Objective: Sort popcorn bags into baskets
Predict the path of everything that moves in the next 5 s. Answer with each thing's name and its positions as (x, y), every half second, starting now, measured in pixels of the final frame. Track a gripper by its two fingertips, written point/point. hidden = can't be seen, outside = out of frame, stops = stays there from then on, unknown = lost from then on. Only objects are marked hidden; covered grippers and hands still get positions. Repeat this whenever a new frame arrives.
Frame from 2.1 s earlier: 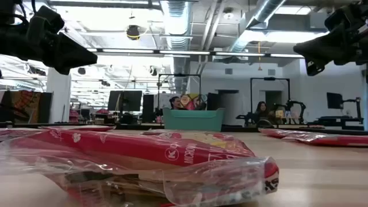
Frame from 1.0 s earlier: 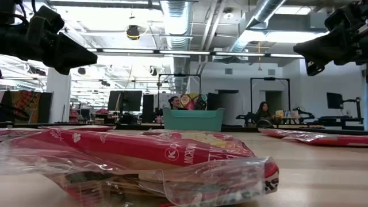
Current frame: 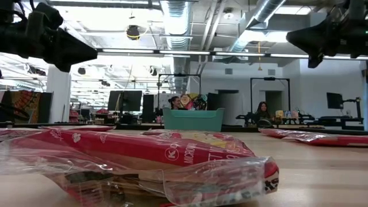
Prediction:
robot's left gripper: (98, 55)/(97, 53) (97, 47)/(97, 44) (94, 67)/(101, 66) (94, 92)/(103, 93) (86, 124)/(94, 125) (84, 132)/(89, 133) (90, 129)/(90, 129) (106, 95)/(106, 95) (85, 116)/(98, 118) (86, 127)/(100, 127) (93, 127)/(93, 127)
robot's right gripper: (288, 34)/(286, 38) (284, 47)/(283, 50) (276, 52)/(277, 59) (272, 67)/(274, 74) (271, 76)/(274, 84) (270, 80)/(274, 87) (271, 79)/(273, 86) (266, 64)/(268, 72) (256, 67)/(259, 77) (250, 77)/(253, 85) (249, 79)/(253, 86)

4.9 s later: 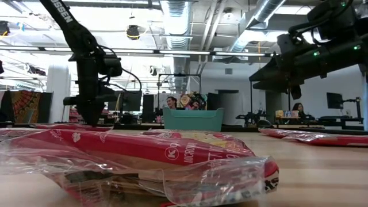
red popcorn bag: (74, 128) (76, 129) (76, 129) (75, 128) (73, 126) (70, 122) (77, 126) (81, 128) (81, 128) (82, 128) (95, 117)
robot's left gripper: (92, 127)/(93, 127) (105, 110)/(105, 110) (92, 111)/(99, 112) (88, 128)/(106, 127) (85, 132)/(91, 134) (89, 120)/(89, 120) (111, 82)/(111, 82) (87, 102)/(91, 103) (68, 124)/(74, 131) (71, 137)/(72, 139) (87, 123)/(87, 123)
robot's right gripper: (249, 79)/(253, 86) (249, 79)/(252, 85) (248, 75)/(252, 83) (250, 76)/(253, 85) (252, 82)/(255, 89) (251, 79)/(254, 85) (220, 55)/(223, 65) (198, 67)/(204, 77) (206, 64)/(211, 75) stops

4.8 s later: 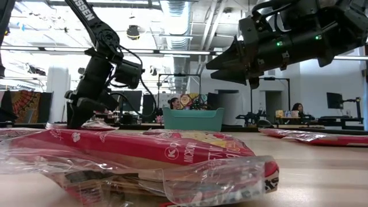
red popcorn bag: (81, 126) (117, 103) (140, 77) (162, 52) (176, 37) (178, 41) (178, 38) (172, 48) (179, 53) (185, 54) (187, 53)
robot's left gripper: (70, 136)/(70, 136) (112, 99)/(112, 99) (159, 41)/(160, 41) (181, 29)/(182, 28) (181, 30)/(181, 29) (183, 32)/(184, 31) (185, 27)/(185, 27) (181, 32)/(183, 29) (163, 27)/(169, 20) (159, 46)/(160, 43) (164, 51)/(163, 52)
robot's right gripper: (207, 66)/(212, 76) (206, 71)/(212, 80) (181, 53)/(189, 57) (175, 41)/(186, 42) (183, 46)/(193, 46) (180, 39)/(191, 36) (179, 36)/(188, 34) (187, 42)/(187, 42) (199, 46)/(199, 46) (209, 37)/(209, 37) (207, 32)/(207, 32)

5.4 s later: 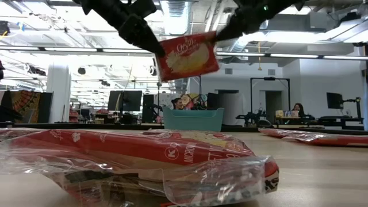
red popcorn bag: (186, 56) (186, 50) (192, 82) (193, 105) (194, 104) (195, 106) (195, 110) (193, 111) (193, 113) (193, 116) (193, 117)
robot's left gripper: (165, 54)/(165, 54) (166, 48)/(166, 48) (177, 79)/(177, 79) (176, 99)/(176, 99) (177, 98)/(177, 98) (178, 103)/(178, 103) (177, 104)/(177, 104) (177, 105)/(177, 105) (176, 110)/(176, 110) (176, 110)/(176, 110) (176, 105)/(177, 106)
robot's right gripper: (213, 44)/(212, 44) (222, 44)/(224, 44) (230, 24)/(232, 27) (232, 49)/(236, 50) stops

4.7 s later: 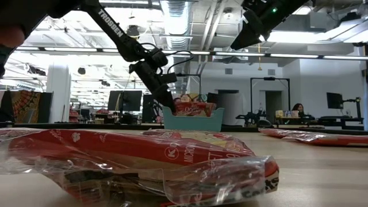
red popcorn bag: (193, 116) (193, 118) (193, 125) stops
robot's left gripper: (175, 110)/(175, 110) (177, 102)/(178, 103) (176, 102)/(177, 103) (183, 98)/(183, 98) (175, 96)/(175, 94) (158, 81)/(158, 79) (139, 86)/(139, 83) (126, 95)/(127, 93) (122, 102)/(123, 100) (127, 97)/(128, 95) (127, 96)/(129, 95)
robot's right gripper: (231, 47)/(234, 49) (231, 47)/(235, 49) (231, 48)/(235, 49) (232, 50)/(236, 52) (239, 63)/(243, 66) (228, 63)/(232, 69) (215, 74)/(217, 82) (203, 75)/(207, 80) (201, 80)/(206, 83) (197, 111)/(200, 111) (204, 128)/(206, 128)

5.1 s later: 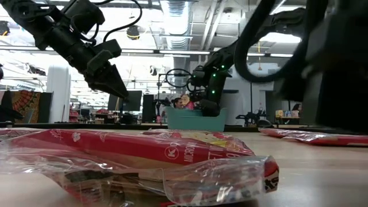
red popcorn bag: (144, 167) (144, 167) (144, 167) (144, 167) (144, 167) (132, 167) stops
robot's left gripper: (127, 96)/(129, 95) (127, 96)/(129, 95) (127, 93)/(129, 93) (128, 93)/(130, 92) (128, 93)/(130, 93) (128, 93)/(130, 93) (128, 93)/(130, 93) (87, 125)/(88, 123) (112, 101)/(111, 97) (143, 103)/(147, 99) (155, 140)/(163, 137)
robot's right gripper: (204, 131)/(205, 131) (205, 131)/(205, 131) (197, 97)/(197, 97) (202, 129)/(203, 128) (209, 138)/(209, 137) (209, 138)/(209, 138) (198, 92)/(198, 92) (196, 68)/(197, 69) (208, 91)/(209, 92) (211, 92)/(211, 93) (223, 85)/(224, 86)

